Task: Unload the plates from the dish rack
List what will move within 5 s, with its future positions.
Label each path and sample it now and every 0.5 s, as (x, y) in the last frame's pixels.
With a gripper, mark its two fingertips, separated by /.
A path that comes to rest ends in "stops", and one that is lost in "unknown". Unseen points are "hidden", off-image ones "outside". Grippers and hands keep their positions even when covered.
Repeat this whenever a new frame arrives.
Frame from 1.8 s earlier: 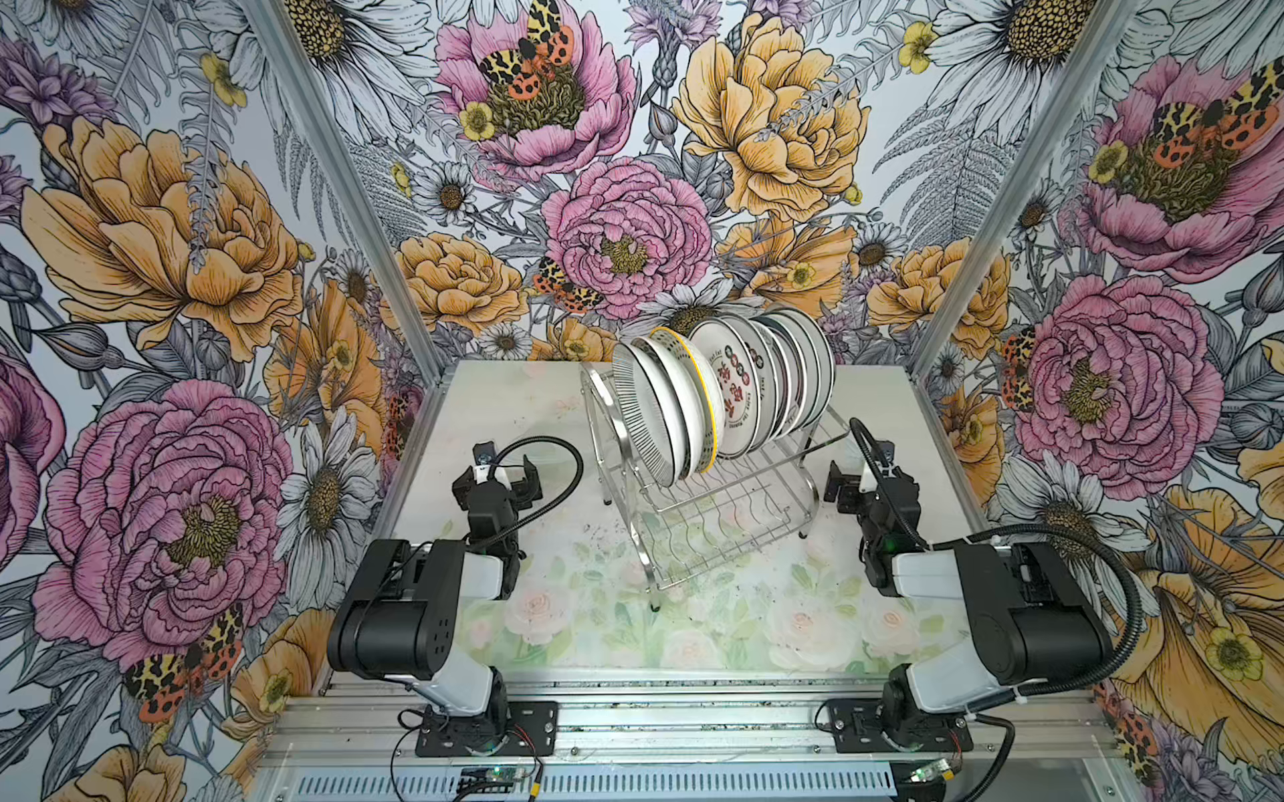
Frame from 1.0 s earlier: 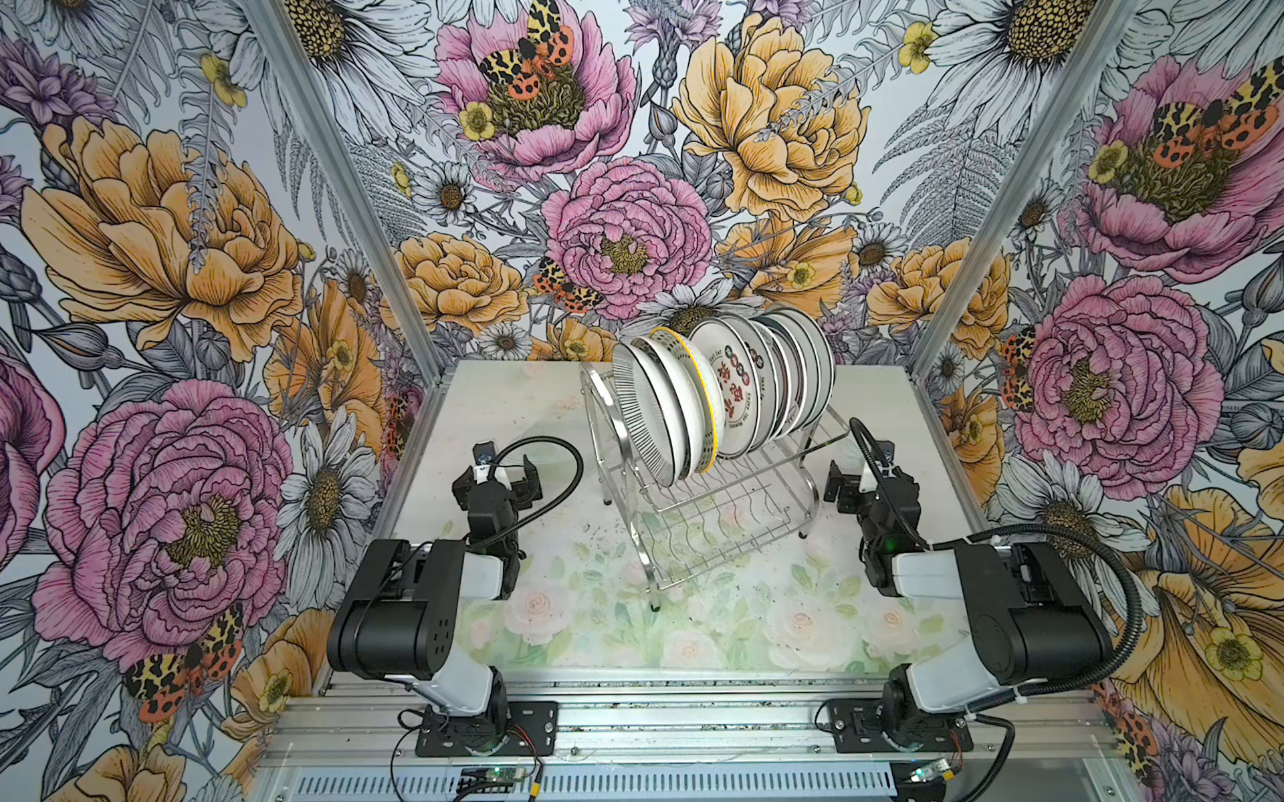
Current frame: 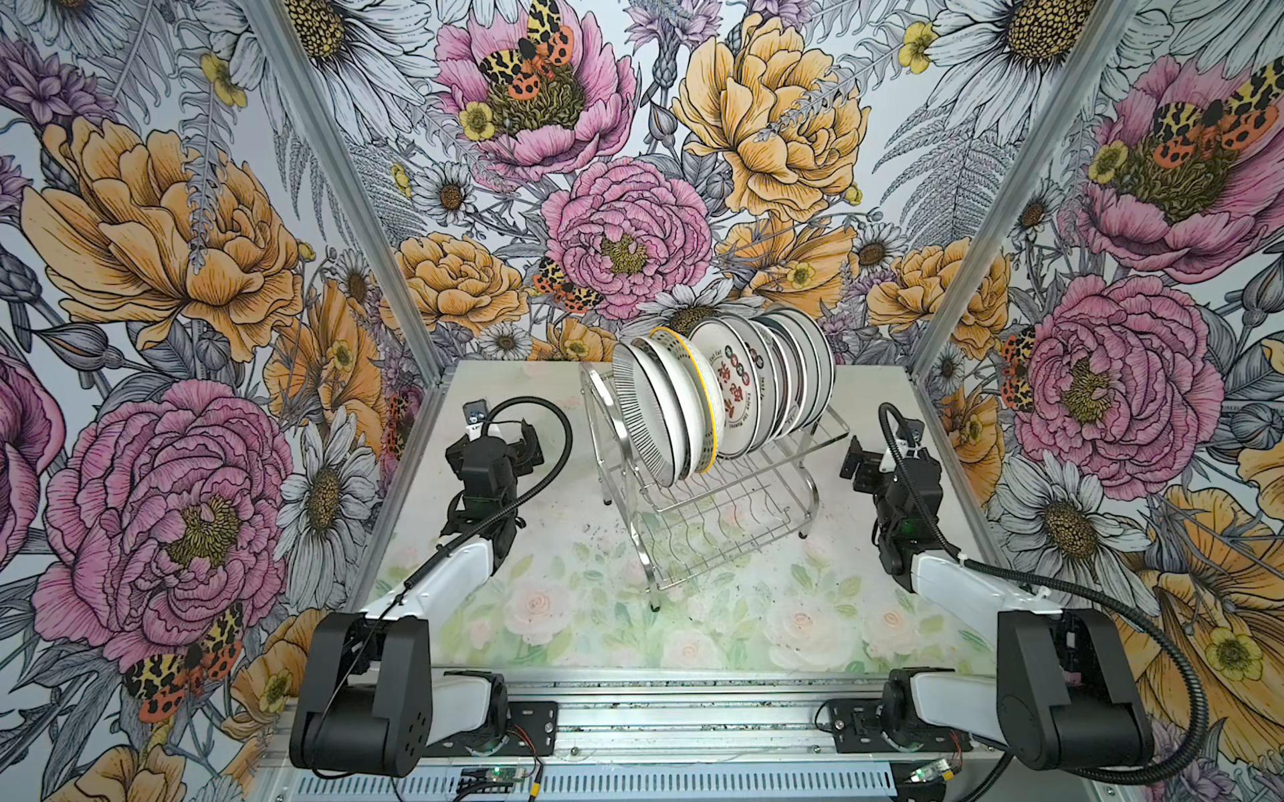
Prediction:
metal wire dish rack: (712, 473) (712, 473) (712, 473) (712, 473) (712, 473) (712, 473) (710, 471) (706, 467) (699, 456) (690, 439) (697, 414)
white plate with black striped rim: (644, 413) (644, 413) (644, 413) (644, 413) (644, 413) (644, 413) (644, 411) (642, 407) (633, 394) (626, 375) (638, 347)
robot's left gripper: (471, 437)/(524, 424) (493, 479)/(543, 459) (544, 550)/(587, 527) (569, 580)/(613, 562) (590, 592)/(637, 586) (620, 594)/(669, 597) (614, 572)/(662, 569) (610, 569)/(657, 564) (606, 557)/(647, 549) (603, 529)/(640, 520) (609, 498)/(643, 490)
robot's right gripper: (857, 440)/(911, 450) (846, 430)/(895, 444) (815, 460)/(850, 471) (803, 498)/(832, 510) (793, 508)/(819, 518) (785, 499)/(808, 507) (783, 492)/(803, 499) (780, 489)/(798, 493) (776, 487)/(793, 491) (766, 465)/(781, 467) (764, 444)/(778, 447)

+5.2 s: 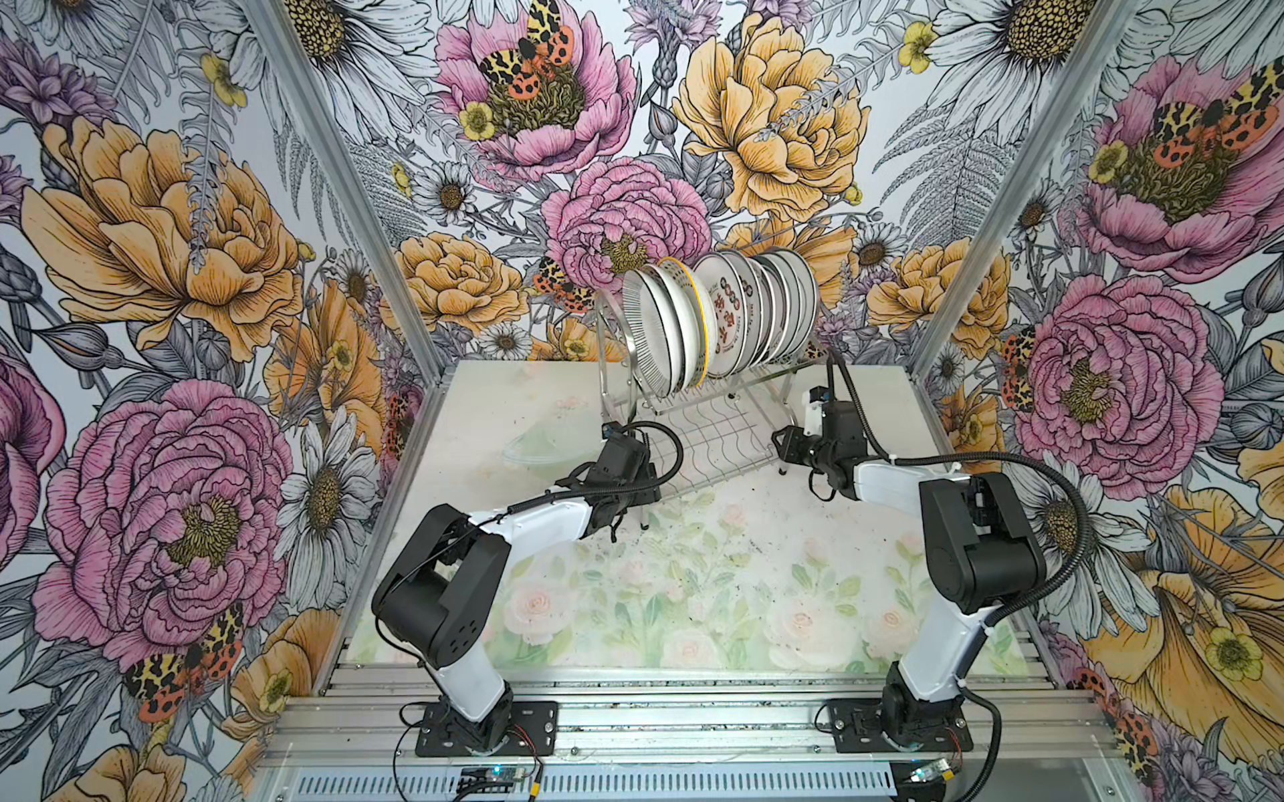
metal wire dish rack: (704, 403) (745, 388) (781, 380) (810, 378) (832, 379) (843, 381) (843, 384) (843, 387) (847, 397) stops
white plate with black striped rim: (648, 335) (696, 317) (738, 307) (771, 304) (796, 307) (805, 311) (804, 313) (802, 317) (806, 331) stops
robot's left gripper: (623, 484)/(656, 478) (660, 462)/(692, 458) (698, 451)/(729, 449) (729, 447)/(760, 447) (748, 451)/(779, 451) (752, 455)/(791, 457) (748, 459)/(793, 463) (747, 463)/(792, 468) (750, 478)/(795, 485) (746, 478)/(793, 484) (740, 468)/(791, 470)
robot's right gripper: (775, 435)/(789, 438) (807, 423)/(819, 426) (843, 422)/(854, 426) (869, 422)/(881, 426) (887, 426)/(898, 430) (894, 423)/(908, 430) (889, 419)/(911, 432) (885, 422)/(916, 442) (886, 429)/(921, 452) stops

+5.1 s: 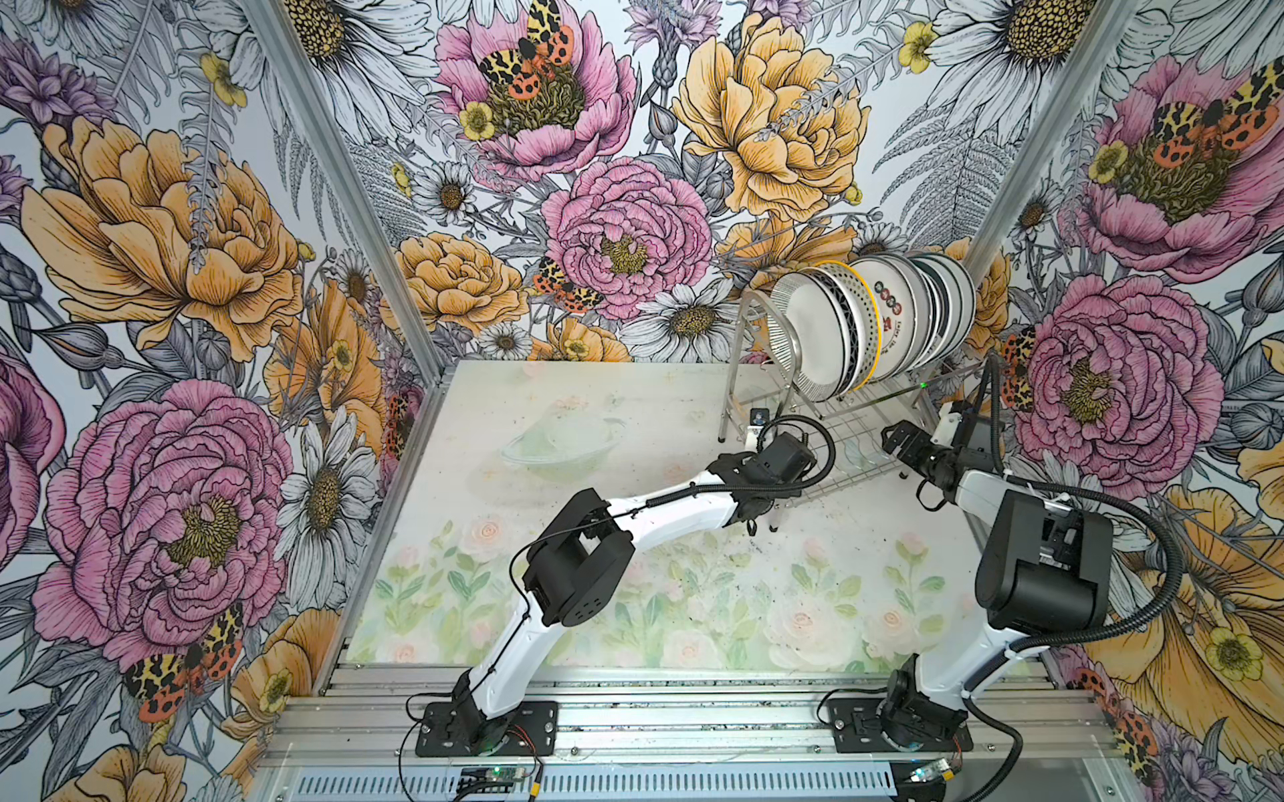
robot's left gripper: (740, 464)/(790, 467) (730, 466)/(782, 467) (754, 468)/(807, 474) (750, 485)/(804, 495) (718, 480)/(775, 488) (661, 480)/(719, 482) (613, 469)/(669, 462) (610, 471)/(664, 465) (603, 473)/(655, 466) stops
robot's right gripper: (883, 431)/(919, 455) (879, 435)/(915, 460) (865, 444)/(899, 470) (861, 451)/(893, 477) (854, 464)/(884, 482) (850, 469)/(872, 458) (891, 357)/(928, 347) (828, 287)/(882, 294) (802, 336)/(857, 329) (794, 338)/(843, 332) (799, 337)/(844, 332)

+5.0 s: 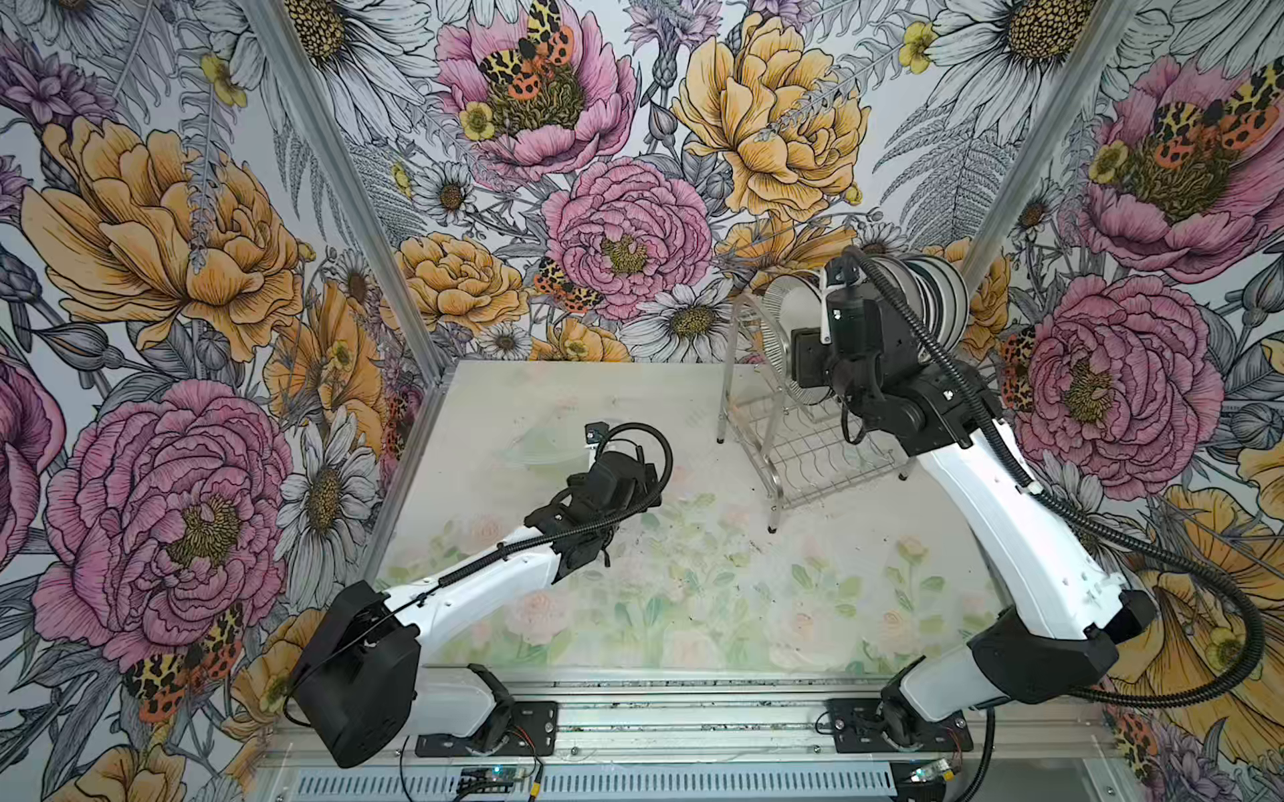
white plate with black striped rim: (800, 339) (800, 339) (800, 339) (800, 339) (800, 339) (799, 337) (797, 332) (796, 319) (797, 300) (802, 263) (781, 254)
robot's left gripper: (600, 475)/(651, 468) (599, 478)/(651, 470) (596, 474)/(648, 465) (586, 473)/(638, 462) (568, 478)/(618, 461) (569, 484)/(618, 465) (573, 490)/(620, 469) (579, 490)/(628, 474) (582, 482)/(632, 468) stops
robot's right gripper: (799, 337)/(844, 333) (807, 337)/(841, 334) (816, 337)/(841, 334) (828, 336)/(840, 335) (837, 336)/(843, 335) (835, 333)/(841, 332) (835, 325)/(841, 324) (837, 308)/(843, 307) (843, 289)/(850, 288) (861, 250)/(868, 250) (851, 243)/(858, 243)

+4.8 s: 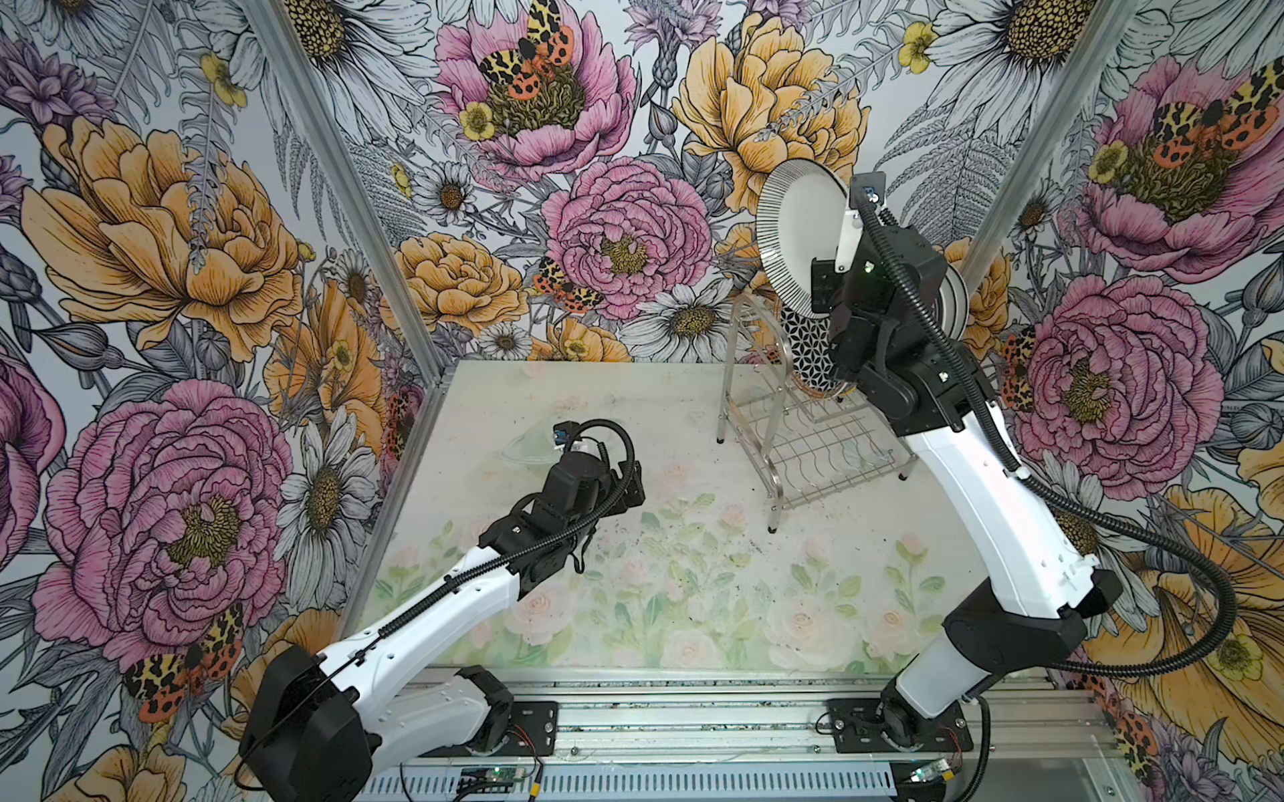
white plate with black striped rim: (805, 239) (747, 276) (691, 342) (663, 414) (657, 433) (645, 433) (631, 442) (630, 443) (616, 457) (572, 457) (543, 439)
robot's left gripper: (588, 478)/(638, 466) (581, 475)/(631, 462) (550, 480)/(596, 463) (553, 500)/(595, 486) (575, 494)/(605, 481) (584, 488)/(605, 476) (592, 471)/(602, 465) (599, 474)/(602, 471) (593, 481)/(596, 479) (541, 494)/(544, 490) (514, 471)/(516, 468)
robot's right gripper: (861, 238)/(868, 238) (826, 258)/(833, 258) (735, 337)/(739, 337) (708, 414)/(712, 415) (699, 426)/(703, 427) (689, 429)/(692, 430) (673, 437)/(677, 438) (671, 438)/(674, 439) (656, 438)/(678, 439) (651, 405)/(689, 392) (706, 401)/(759, 382)

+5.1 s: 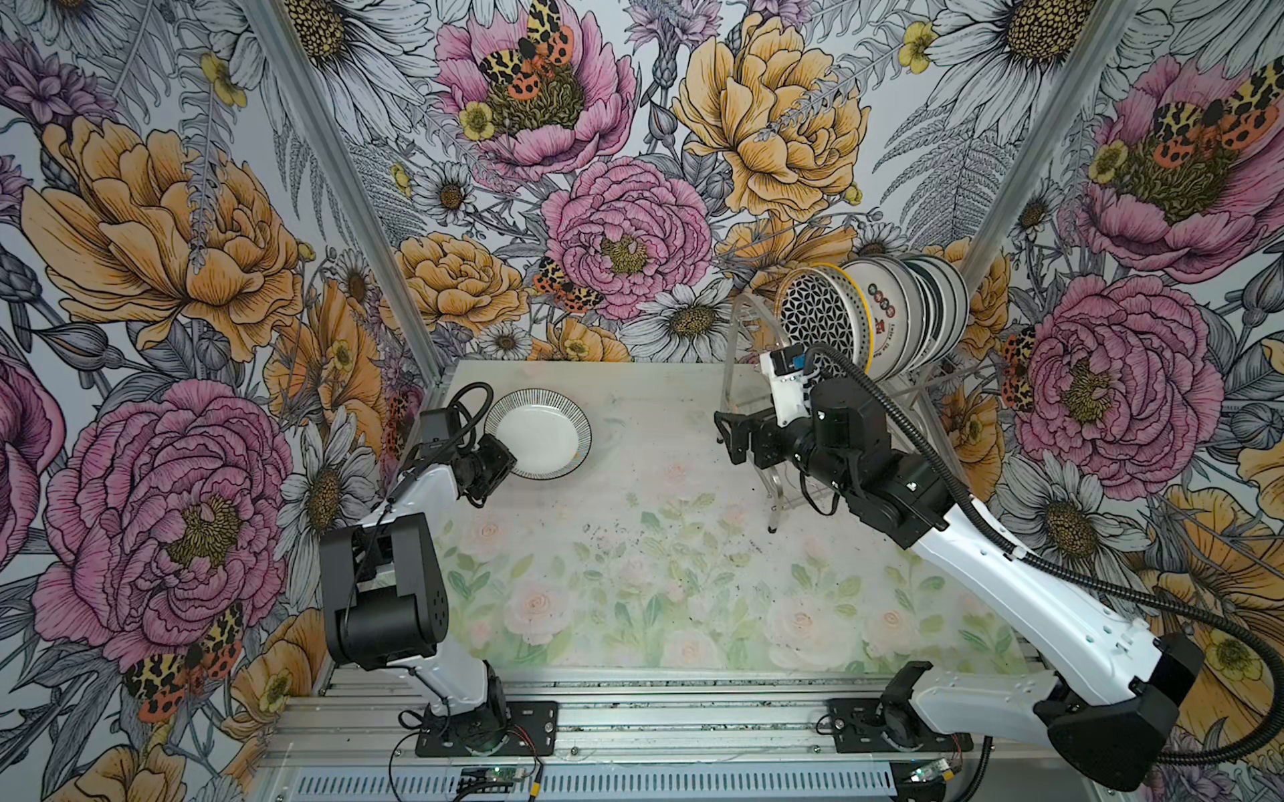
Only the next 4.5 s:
robot's left gripper: (512, 463)/(515, 459) (517, 462)/(520, 458) (504, 463)/(506, 459) (499, 469)/(507, 455) (499, 473)/(509, 457) (481, 484)/(500, 461) (481, 472)/(514, 441) (528, 457)/(570, 431) (541, 460)/(583, 436) (541, 461)/(583, 436)
robot's right gripper: (717, 416)/(771, 398) (722, 454)/(775, 439) (698, 479)/(750, 458) (690, 489)/(739, 467) (685, 485)/(735, 463) (658, 432)/(709, 406) (740, 307)/(807, 292) (804, 310)/(872, 308) (805, 318)/(870, 321) (805, 324)/(871, 328)

